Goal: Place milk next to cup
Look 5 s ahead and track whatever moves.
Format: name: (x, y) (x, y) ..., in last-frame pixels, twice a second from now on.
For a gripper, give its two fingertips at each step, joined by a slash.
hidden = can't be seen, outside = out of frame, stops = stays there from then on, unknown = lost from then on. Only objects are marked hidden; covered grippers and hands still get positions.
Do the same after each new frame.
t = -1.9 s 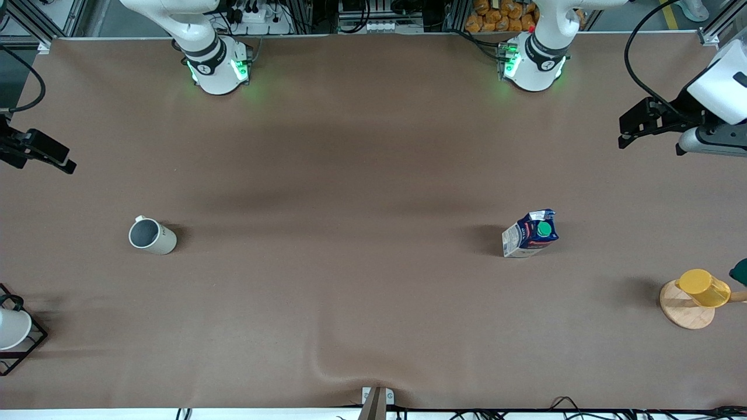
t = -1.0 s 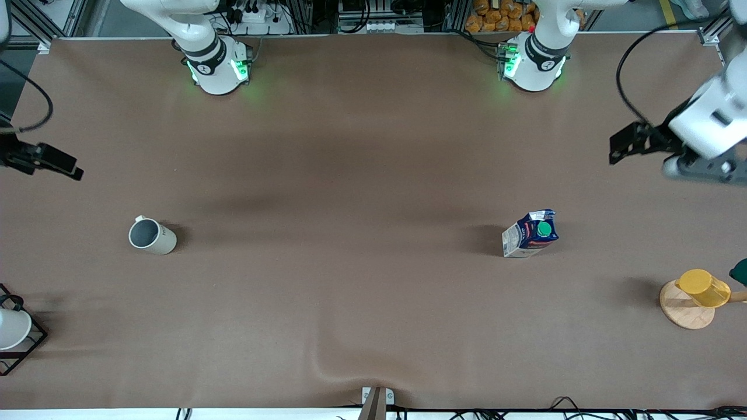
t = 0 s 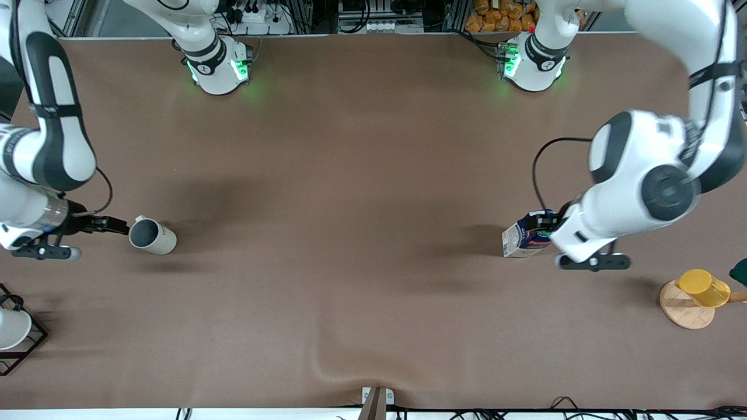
grey cup: (152, 236) (152, 236) (156, 236) (159, 237) (215, 230) (293, 226) (349, 239) (362, 243) stops
blue and white milk carton: (529, 234) (529, 234) (529, 234) (529, 234) (531, 240) (531, 240) (531, 240) (531, 240) (509, 236) (459, 215) (395, 185)
robot's left gripper: (533, 229)/(572, 228) (526, 230)/(564, 229) (522, 226)/(558, 225) (525, 226)/(548, 225) (536, 231)/(548, 231) (539, 229)/(552, 229) (538, 228)/(551, 228) (538, 228)/(550, 228) (522, 224)/(534, 224) (459, 198)/(472, 197) (391, 162)/(403, 159)
robot's right gripper: (90, 229)/(124, 230) (110, 236)/(132, 237) (119, 239)/(134, 240) (131, 237)/(132, 237) (186, 225)/(187, 225) (281, 215)/(282, 216) (339, 231)/(340, 231) (351, 234)/(353, 235) (335, 222)/(354, 239) (245, 212)/(275, 235) (129, 221)/(164, 236)

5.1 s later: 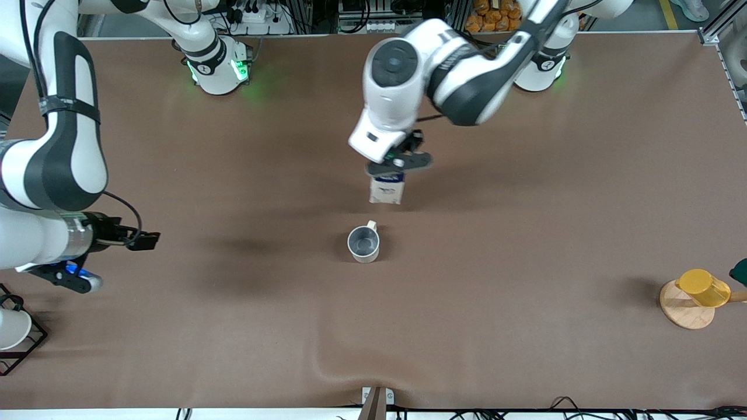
blue and white milk carton: (388, 181) (361, 174) (363, 186) (365, 194) (367, 196) (368, 200) stops
robot's left gripper: (383, 158)/(395, 156) (354, 155)/(365, 153) (358, 174)/(369, 172) (359, 176)/(370, 175) (363, 181)/(374, 179) (366, 184)/(377, 183) (362, 187)/(373, 185) (359, 188)/(376, 185) (350, 189)/(383, 185) (345, 181)/(381, 177) (401, 201)/(442, 189)
robot's right gripper: (122, 222)/(158, 236) (96, 221)/(134, 233) (63, 200)/(104, 206) (56, 185)/(97, 191) (58, 179)/(98, 185) (22, 175)/(68, 181) (8, 169)/(56, 175) stops

